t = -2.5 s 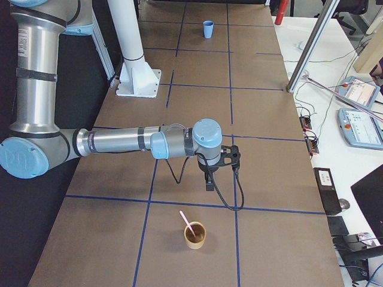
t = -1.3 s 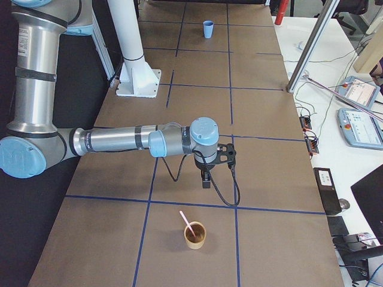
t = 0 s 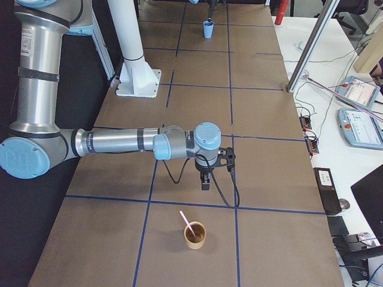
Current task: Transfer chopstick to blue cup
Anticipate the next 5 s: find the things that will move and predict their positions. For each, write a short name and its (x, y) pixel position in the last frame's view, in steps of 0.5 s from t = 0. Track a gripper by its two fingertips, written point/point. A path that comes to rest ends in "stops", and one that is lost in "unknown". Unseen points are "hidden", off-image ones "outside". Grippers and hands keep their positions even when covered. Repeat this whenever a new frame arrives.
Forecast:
blue cup: (208, 29) (210, 30) (211, 31) (218, 40) (210, 59) (204, 74) (201, 77) stops
robot's left gripper: (210, 17)/(209, 22) (207, 22)/(206, 26) (209, 26)/(209, 27) (217, 38)/(217, 38) (209, 61)/(209, 61) (203, 69)/(203, 69) (199, 71)/(199, 72) (199, 71)/(199, 72) (205, 60)/(206, 66) (205, 57)/(207, 63) (204, 55)/(206, 60)
robot's right gripper: (204, 166)/(205, 186) (204, 165)/(205, 185) (205, 164)/(207, 183) (205, 164)/(207, 184) (205, 166)/(207, 186) (205, 166)/(207, 186) (205, 166)/(208, 186) (205, 169)/(207, 188) (209, 180)/(209, 200) (207, 193)/(202, 214) (197, 203)/(189, 221)

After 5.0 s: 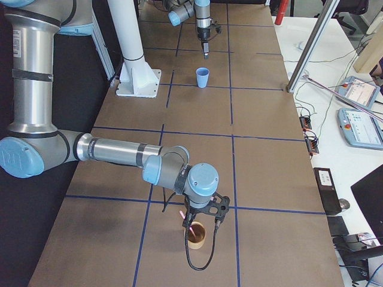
pink chopstick: (189, 226) (192, 225) (194, 223) (194, 220) (200, 184) (207, 146) (215, 108) (210, 83) (205, 63) (205, 64) (204, 67)
tan wooden cup: (195, 235) (198, 233) (201, 232) (204, 229) stops
robot's left gripper: (204, 55)/(206, 60) (204, 54)/(205, 59) (203, 53)/(205, 58) (204, 53)/(206, 58) (204, 53)/(206, 58) (205, 51)/(207, 56) (212, 45)/(214, 50) (216, 42)/(218, 47) stops
robot's right gripper: (196, 203)/(189, 221) (186, 207)/(178, 224) (184, 212)/(183, 217) (185, 211)/(184, 213) (180, 196)/(179, 198) (190, 161)/(189, 163) (207, 106)/(207, 108) (205, 68)/(205, 69) (199, 54)/(199, 56) (202, 54)/(202, 56) (198, 58)/(198, 60)

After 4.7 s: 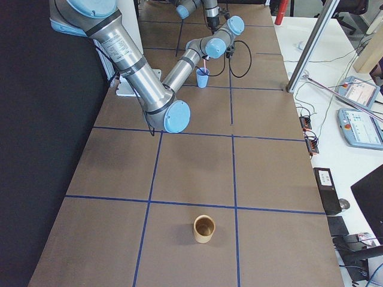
pink chopstick: (205, 64) (204, 69) (204, 73) stops
robot's left gripper: (215, 42)/(218, 47) (215, 42)/(218, 47) (218, 39)/(219, 45) (222, 24)/(221, 30) (230, 7)/(227, 12) outside/(229, 2) outside/(230, 2) stops
robot's right gripper: (201, 56)/(200, 57) (199, 62)/(199, 63) (214, 64)/(211, 75) (229, 104)/(225, 120) (229, 159)/(231, 178) (226, 186)/(230, 207) (224, 187)/(228, 209) (227, 184)/(231, 206) stops

